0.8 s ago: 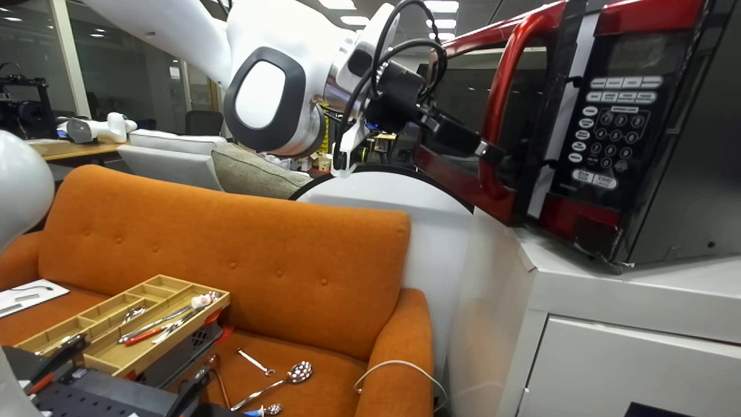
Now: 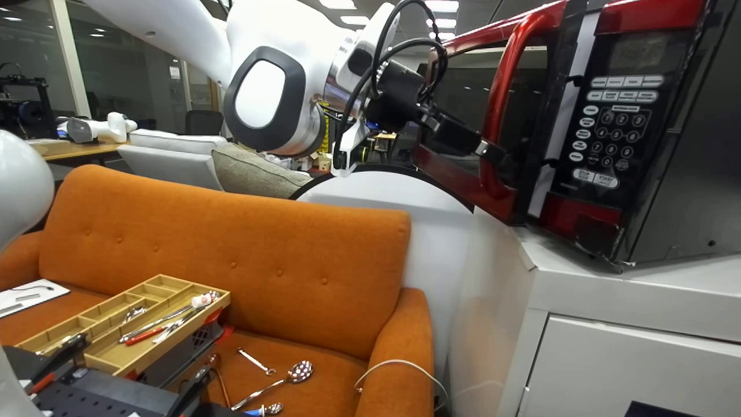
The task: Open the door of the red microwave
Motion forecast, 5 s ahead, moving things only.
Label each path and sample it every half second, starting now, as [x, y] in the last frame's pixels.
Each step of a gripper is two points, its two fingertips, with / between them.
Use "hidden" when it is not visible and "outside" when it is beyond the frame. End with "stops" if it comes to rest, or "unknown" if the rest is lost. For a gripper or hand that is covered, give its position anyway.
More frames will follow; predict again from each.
red microwave door: [484, 114] [483, 114] [483, 114] [475, 111] [467, 110] [458, 108] [453, 105] [449, 104] [442, 103] [427, 102] [425, 102]
gripper: [502, 150]/[497, 147] [502, 150]/[497, 147] [501, 151]/[496, 147] [485, 150]/[478, 147] [462, 148]/[454, 146] [441, 141]/[433, 139] [434, 140]/[426, 138] [429, 139]/[421, 137] [422, 138]/[414, 136] [410, 135]/[394, 131] [393, 130]/[369, 123]

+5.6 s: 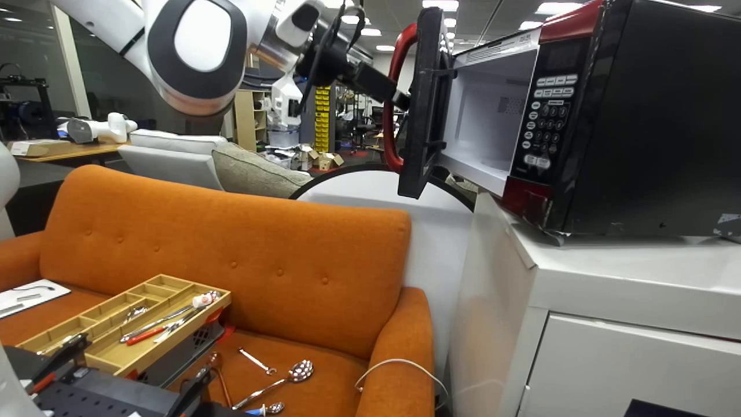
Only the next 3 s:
gripper: [408, 98]/[384, 95] [413, 44]/[389, 49] [387, 63]/[364, 64] [386, 67]/[363, 66] [386, 67]/[363, 66] [386, 67]/[363, 66] [382, 43]/[359, 44]

